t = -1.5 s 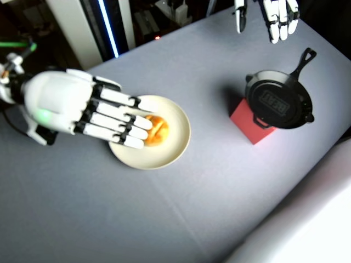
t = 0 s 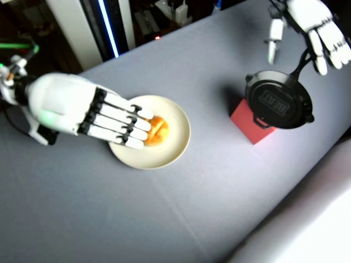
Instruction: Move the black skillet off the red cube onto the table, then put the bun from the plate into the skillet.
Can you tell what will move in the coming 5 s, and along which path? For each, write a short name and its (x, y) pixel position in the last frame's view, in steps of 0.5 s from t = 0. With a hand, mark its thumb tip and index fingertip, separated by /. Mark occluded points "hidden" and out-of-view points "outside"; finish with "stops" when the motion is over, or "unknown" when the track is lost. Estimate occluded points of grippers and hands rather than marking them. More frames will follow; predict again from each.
black skillet: (280, 96) (281, 98) (282, 99) (282, 100) (275, 95) (253, 73) (230, 50) (208, 60) (214, 76) stops
left robot hand: (121, 99)/(153, 116) (121, 99)/(153, 117) (122, 100)/(152, 118) (122, 100)/(151, 119) (124, 98)/(152, 118) (124, 99)/(151, 119) (123, 100)/(151, 120) (123, 100)/(151, 120) (124, 100)/(151, 119) (127, 103)/(154, 117) (140, 111)/(162, 119)
right robot hand: (271, 63)/(324, 74) (275, 69)/(311, 77) (280, 75)/(299, 80) (281, 75)/(294, 79) (278, 64)/(290, 63) (264, 43)/(275, 45) (250, 21)/(259, 27) (237, 39)/(245, 41) (234, 50)/(250, 58) (226, 44)/(254, 59) (223, 35)/(261, 42)

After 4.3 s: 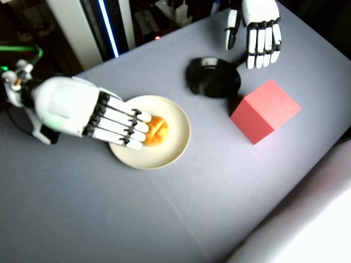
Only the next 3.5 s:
golden bun: (154, 130) (154, 130) hidden hidden (205, 64) (211, 65) (218, 66) hidden
left robot hand: (122, 100)/(151, 119) (133, 107)/(160, 115) (149, 118)/(166, 126) (175, 91)/(192, 97) (201, 64)/(218, 68) (219, 47)/(239, 43) (221, 44)/(246, 33) (213, 50)/(241, 40)
right robot hand: (228, 49)/(250, 68) (222, 37)/(260, 46) (223, 32)/(262, 37) (231, 26)/(270, 32) (240, 19)/(278, 27) (248, 12)/(291, 16) (252, 7)/(299, 8) (251, 6)/(298, 8)

